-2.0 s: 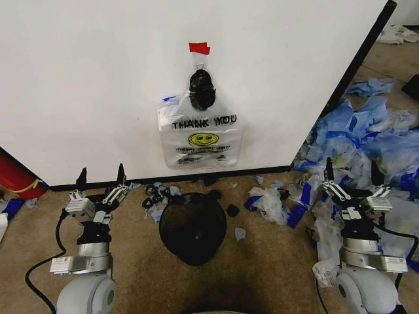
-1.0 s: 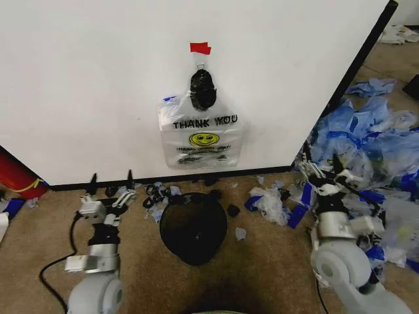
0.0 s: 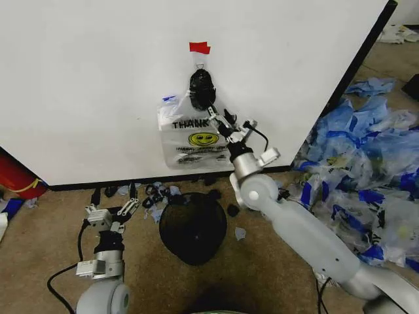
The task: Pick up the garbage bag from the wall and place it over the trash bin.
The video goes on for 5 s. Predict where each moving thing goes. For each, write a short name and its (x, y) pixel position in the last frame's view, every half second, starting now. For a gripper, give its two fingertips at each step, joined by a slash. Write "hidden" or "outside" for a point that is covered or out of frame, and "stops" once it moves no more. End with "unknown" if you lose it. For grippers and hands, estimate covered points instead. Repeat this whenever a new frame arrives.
clear plastic bag with blue handles: (201, 131) (201, 131) (201, 131) (201, 131) (201, 131) (202, 133) (202, 134) (203, 135) (203, 138) (205, 143) (206, 148)
robot's right gripper: (223, 107)/(208, 98) (214, 102)/(200, 92) (209, 94)/(197, 85) (208, 93)/(200, 87) (203, 92)/(203, 92) (206, 98)/(206, 98) (202, 113)/(202, 113) (202, 134)/(202, 134) (208, 162)/(208, 162) (211, 195)/(211, 195) (216, 216)/(216, 216)

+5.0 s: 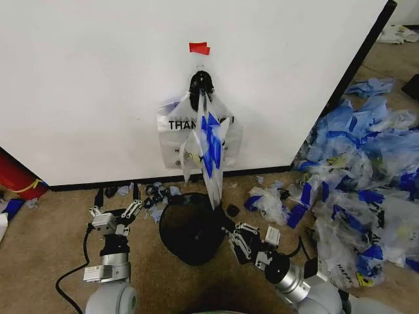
clear plastic bag with blue handles: (206, 148) (208, 157) (211, 166) (214, 173) (213, 159) (206, 148) (204, 146) stops
robot's left gripper: (102, 187)/(134, 182) (102, 187)/(134, 182) (101, 185)/(133, 181) (101, 186)/(132, 182) (102, 186)/(133, 182) (101, 171)/(132, 166) (150, 161)/(172, 155) (179, 167)/(199, 163) (169, 168)/(190, 166) (174, 157)/(198, 158) (187, 165)/(210, 166)
robot's right gripper: (216, 216)/(216, 216) (220, 233)/(220, 233) (227, 254)/(227, 255) (234, 271)/(234, 271) (231, 222)/(231, 222) (221, 193)/(221, 194) (199, 192)/(199, 192) (193, 193)/(193, 193) (197, 194)/(196, 194) (198, 192)/(198, 192) (200, 192)/(200, 192)

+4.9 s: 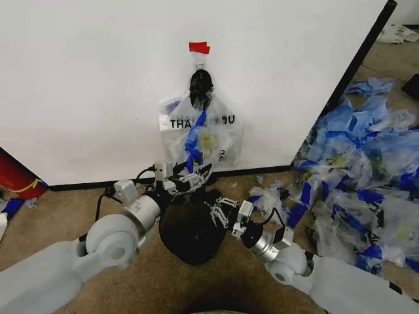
clear plastic bag with blue handles: (200, 145) (204, 145) (208, 145) (207, 145) (194, 145) (180, 144) (178, 141) (178, 142) stops
robot's left gripper: (187, 162)/(209, 164) (188, 167)/(210, 168) (191, 168)/(207, 169) (196, 169)/(199, 170) (185, 156)/(185, 156) (176, 148)/(176, 148) (169, 141)/(169, 141) (172, 141)/(172, 141) (170, 140)/(170, 140) (169, 142)/(169, 142) (167, 146)/(168, 146)
robot's right gripper: (199, 191)/(199, 192) (201, 191)/(201, 191) (201, 192)/(201, 192) (202, 192)/(201, 192) (204, 188)/(204, 188) (212, 192)/(212, 192) (223, 185)/(222, 187) (249, 132)/(235, 148) (203, 121)/(187, 147) (195, 135)/(182, 152) (190, 139)/(179, 152)

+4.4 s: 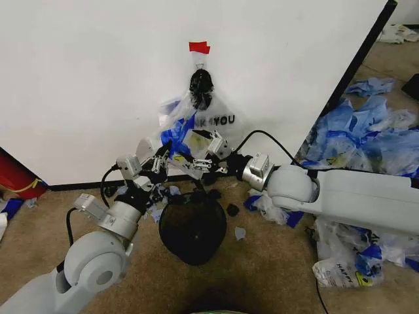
clear plastic bag with blue handles: (178, 144) (177, 145) (175, 146) (174, 147) (175, 147) (178, 146) (184, 144) (190, 142) (195, 139) (198, 135) (198, 134)
robot's left gripper: (169, 142)/(169, 142) (168, 146)/(169, 146) (165, 146)/(165, 146) (165, 148)/(165, 148) (164, 149)/(164, 149) (164, 150)/(164, 150) (164, 152)/(164, 152) (159, 150)/(159, 150) (156, 148)/(156, 148) (153, 148)/(153, 148) (147, 143)/(147, 143)
robot's right gripper: (194, 133)/(182, 152) (191, 139)/(179, 153) (187, 143)/(177, 154) (181, 150)/(176, 156) (183, 151)/(178, 156) (186, 153)/(184, 156) (189, 153)/(189, 153) (211, 135)/(211, 135) (223, 128)/(222, 128) (240, 116)/(240, 116) (258, 114)/(258, 114)

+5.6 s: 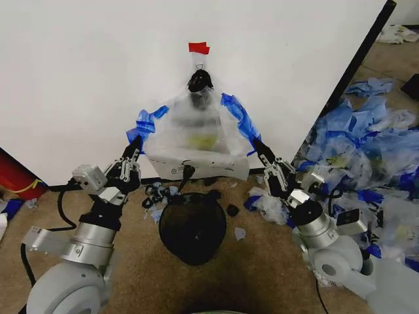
clear plastic bag with blue handles: (197, 137) (192, 152) (186, 166) (183, 180) (186, 187) (188, 184) (184, 185) (181, 189) (177, 189) (174, 189) (172, 192)
robot's left gripper: (137, 138)/(137, 138) (135, 157)/(135, 157) (134, 164)/(134, 164) (138, 168)/(138, 168) (143, 174)/(143, 174) (146, 177)/(146, 177) (143, 176)/(143, 176) (142, 178)/(142, 178) stops
robot's right gripper: (259, 141)/(259, 141) (258, 157)/(258, 157) (233, 171)/(233, 171) (212, 180)/(212, 180) (211, 180)/(211, 180) (215, 176)/(215, 176) (196, 182)/(196, 182) (176, 193)/(176, 193) (162, 193)/(162, 193) (157, 191)/(157, 191) (152, 190)/(152, 190)

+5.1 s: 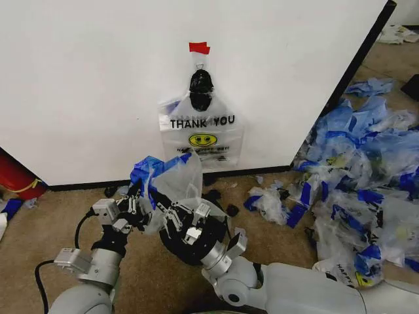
clear plastic bag with blue handles: (172, 192) (176, 196) (180, 199) (184, 202) (184, 200) (180, 200) (181, 204) (186, 206) (188, 208) (192, 214) (192, 218)
robot's left gripper: (139, 180)/(139, 180) (141, 180)/(141, 180) (150, 188)/(150, 188) (151, 194)/(152, 194) (150, 191)/(150, 191) (151, 189)/(151, 189) (153, 189)/(153, 189) (156, 195)/(156, 195) (154, 209)/(154, 209) (156, 220)/(156, 220) (154, 231)/(154, 231)
robot's right gripper: (154, 192)/(154, 192) (168, 198)/(168, 198) (198, 201)/(198, 201) (219, 208)/(219, 208) (217, 207)/(217, 207) (203, 200)/(203, 200) (203, 202)/(203, 202) (214, 210)/(214, 210) (228, 221)/(227, 221) (236, 233)/(236, 233) (241, 245)/(241, 245)

